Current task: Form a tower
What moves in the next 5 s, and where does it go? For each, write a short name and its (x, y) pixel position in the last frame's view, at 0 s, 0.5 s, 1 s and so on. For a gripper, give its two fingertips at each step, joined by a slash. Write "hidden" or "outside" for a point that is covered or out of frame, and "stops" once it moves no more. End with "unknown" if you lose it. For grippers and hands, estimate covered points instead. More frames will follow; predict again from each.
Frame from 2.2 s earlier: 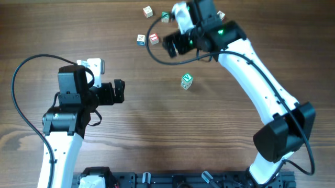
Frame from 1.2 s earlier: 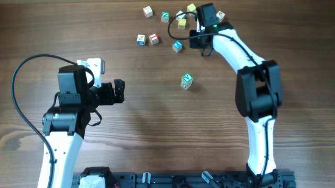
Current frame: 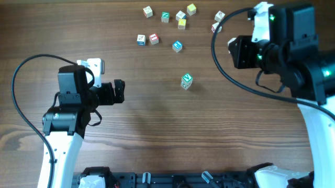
white wooden letter block: (233, 45) (211, 58) (191, 72) (189, 73) (188, 73) (188, 75) stops
robot's right gripper: (230, 47)/(239, 46) (203, 60)/(210, 60) (188, 75)/(195, 72) (186, 74)/(192, 71) (186, 75)/(192, 71) (185, 77)/(192, 73) stops

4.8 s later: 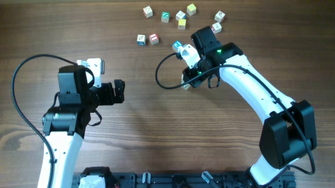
robot's left gripper: (97, 85)/(123, 84) (97, 85)/(123, 84) (97, 85)/(123, 84) (97, 85)/(123, 84) (97, 85)/(123, 84) (97, 85)/(123, 84) (114, 75)/(137, 76) (170, 94)/(170, 94) (166, 95)/(166, 95) (164, 96)/(164, 96) (158, 94)/(158, 93)
robot's right gripper: (185, 80)/(190, 76) (184, 81)/(193, 74) (175, 64)/(196, 49) (201, 35)/(231, 26) (207, 73)/(230, 69) (201, 99)/(201, 99) (233, 85)/(233, 85) (228, 62)/(236, 64) (213, 30)/(229, 28) (214, 28)/(220, 27) (226, 18)/(233, 16)

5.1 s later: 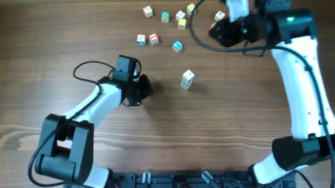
white block with red markings: (215, 28) (202, 50) (195, 63) (187, 71) (188, 70) hidden hidden hidden (189, 72) stops
robot's left gripper: (153, 92)/(153, 92) (141, 90)/(141, 89) (140, 90)/(141, 89) (140, 90)/(141, 89) (140, 90)/(141, 89) (140, 90)/(141, 89) (140, 90)/(141, 89) (140, 90)/(141, 89) (137, 88)/(137, 88) (128, 54)/(128, 54) (145, 45)/(145, 45)
robot's right gripper: (211, 34)/(218, 31) (186, 66)/(191, 62) (189, 71)/(194, 67) (185, 74)/(190, 70) (186, 73)/(191, 69) (186, 73)/(191, 69) (185, 74)/(190, 69) (182, 77)/(193, 67) (182, 79)/(204, 65) (186, 69)/(203, 58) (206, 96)/(206, 96)

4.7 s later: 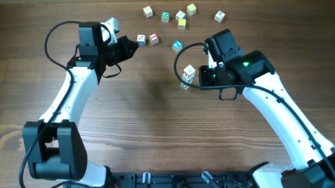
robot's left gripper: (137, 46)/(137, 46) (152, 43)/(152, 43) (167, 51)/(167, 51) (180, 57)/(180, 57) (182, 61)/(182, 61) (185, 66)/(185, 66) (184, 67)/(184, 67) (184, 68)/(184, 68) stops
robot's right gripper: (206, 80)/(206, 80) (203, 93)/(203, 93) (197, 86)/(197, 86) (196, 86)/(196, 86) (195, 81)/(196, 81) (195, 80)/(195, 80) (195, 80)/(195, 80) stops

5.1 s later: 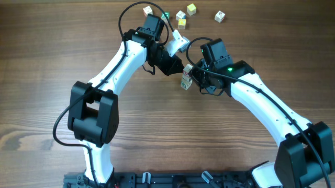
robot's left gripper: (184, 70)/(184, 70) (184, 70)/(184, 70) (172, 60)/(172, 60) (164, 55)/(164, 55) (164, 55)/(164, 55) (164, 55)/(164, 55) (165, 55)/(165, 55) (163, 52)/(163, 52) (158, 51)/(158, 51) stops
robot's right gripper: (194, 77)/(194, 77) (196, 82)/(196, 82) (206, 61)/(206, 61) (198, 63)/(198, 63) (196, 68)/(197, 68) (197, 71)/(197, 71) (204, 81)/(204, 81) (199, 82)/(199, 82) (196, 78)/(196, 78) (196, 78)/(196, 78) (203, 86)/(203, 86)

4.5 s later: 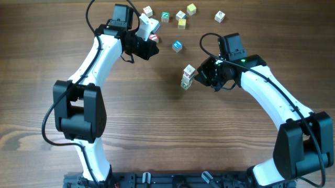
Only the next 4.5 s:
robot's left gripper: (158, 51)/(158, 51) (159, 53)/(159, 53) (166, 59)/(166, 59) (170, 67)/(170, 67) (173, 69)/(173, 69) (179, 76)/(179, 76) (182, 84)/(182, 84) (181, 86)/(181, 86) (180, 88)/(180, 88) (184, 91)/(184, 91)
robot's right gripper: (196, 78)/(196, 78) (203, 86)/(203, 86) (203, 92)/(203, 92) (202, 96)/(202, 97) (207, 92)/(207, 92) (233, 89)/(233, 89) stops

